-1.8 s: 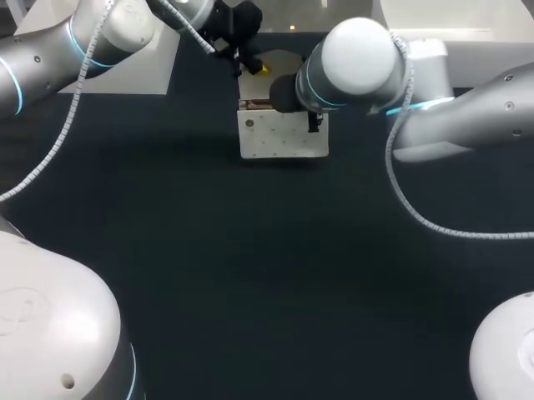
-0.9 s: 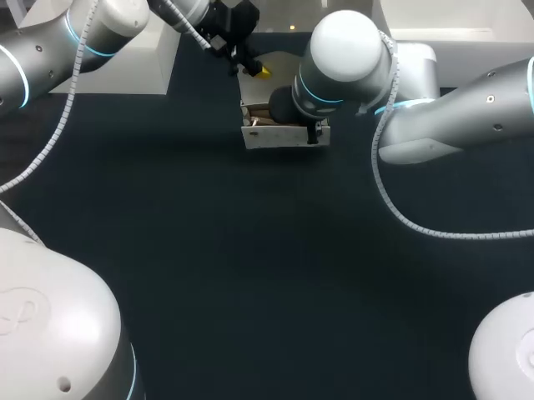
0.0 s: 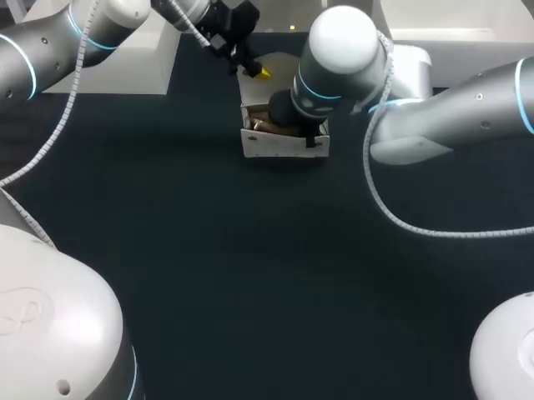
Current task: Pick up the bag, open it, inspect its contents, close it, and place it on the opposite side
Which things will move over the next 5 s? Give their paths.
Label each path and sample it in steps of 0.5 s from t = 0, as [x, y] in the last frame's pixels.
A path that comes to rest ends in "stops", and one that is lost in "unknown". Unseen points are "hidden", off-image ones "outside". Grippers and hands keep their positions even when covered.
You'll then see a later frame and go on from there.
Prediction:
white handbag: [284, 107] [284, 109] [284, 109] [283, 111] [282, 112] [282, 113] [280, 114] [277, 115] [275, 118] [270, 122] [264, 120]
robot's left gripper: [265, 72] [266, 72] [267, 72] [266, 72] [265, 71] [263, 74] [261, 77] [260, 80] [258, 79] [254, 81] [246, 83]
robot's right gripper: [301, 122] [301, 124] [301, 124] [301, 123] [298, 111] [299, 98] [298, 102] [291, 110] [295, 101] [294, 98] [291, 115]

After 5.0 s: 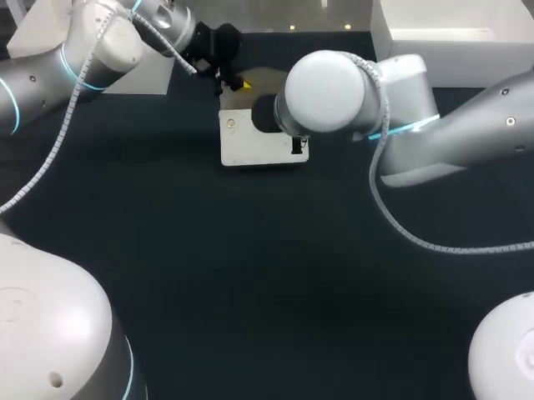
white handbag: [264, 120] [262, 129] [260, 132] [259, 135] [258, 140] [257, 142] [257, 144] stops
robot's left gripper: [246, 83] [245, 95] [244, 100] [243, 103] [245, 110] [246, 113] [246, 116] [246, 117] [246, 119] [247, 118] [246, 127]
robot's right gripper: [291, 115] [290, 129] [286, 136] [283, 145] [281, 156] stops

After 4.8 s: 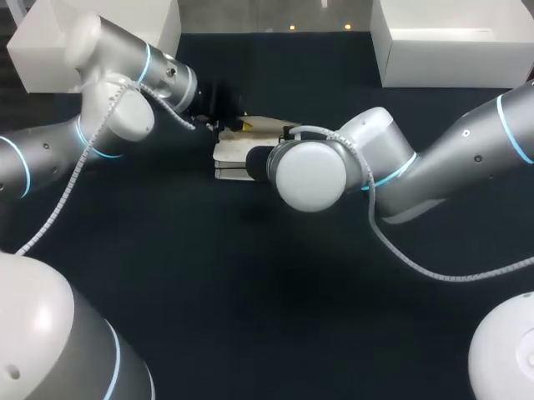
robot's left gripper: [247, 123] [245, 127] [244, 115] [243, 110] [243, 106] [243, 113] [239, 128] [239, 132] [239, 139] [239, 139] [244, 138]

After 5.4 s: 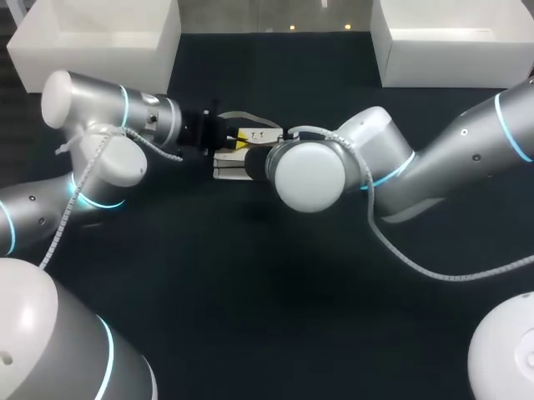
robot's left gripper: [241, 139] [244, 139] [242, 138] [238, 129] [229, 125] [218, 123] [212, 125] [212, 123] [213, 121] [208, 116] [200, 117]
robot's right gripper: [282, 158] [282, 158] [282, 158] [281, 159] [284, 150] [294, 134] [292, 126] [295, 124] [299, 118] [308, 110] [319, 115]

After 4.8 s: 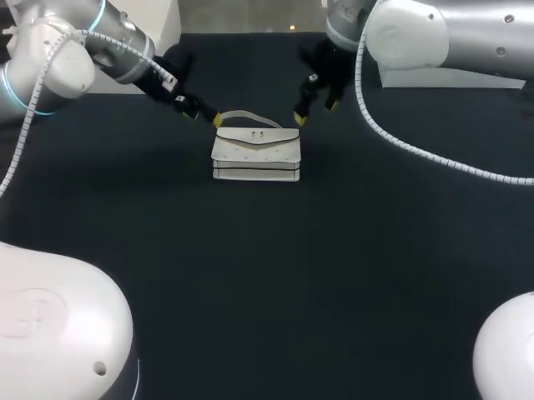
robot's left gripper: [205, 115] [196, 124] [194, 129] [198, 135] [206, 133] [211, 133] [215, 134] stops
robot's right gripper: [316, 111] [320, 119] [323, 132] [318, 129] [310, 130] [300, 136] [297, 138] [294, 141] stops

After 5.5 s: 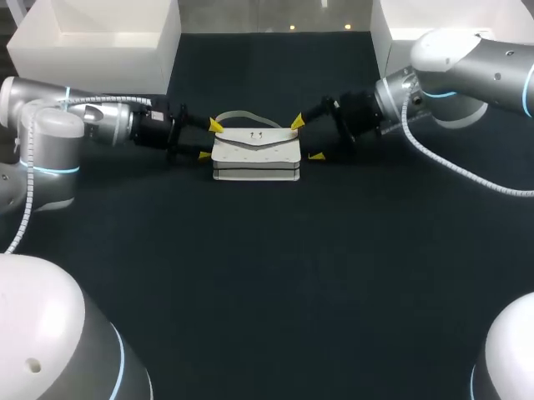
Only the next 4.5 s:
white handbag: [256, 151] [256, 151] [254, 151] [241, 149] [228, 147] [218, 144] [186, 137] [159, 132] [134, 129] [118, 128]
robot's left gripper: [212, 140] [211, 148] [212, 150] [198, 146] [184, 142] [175, 137] [141, 129] [114, 125] [87, 125] [65, 122]
robot's right gripper: [306, 142] [324, 141] [332, 140] [355, 133] [356, 133] [368, 130] [398, 115] [417, 107] [428, 104] [428, 104]

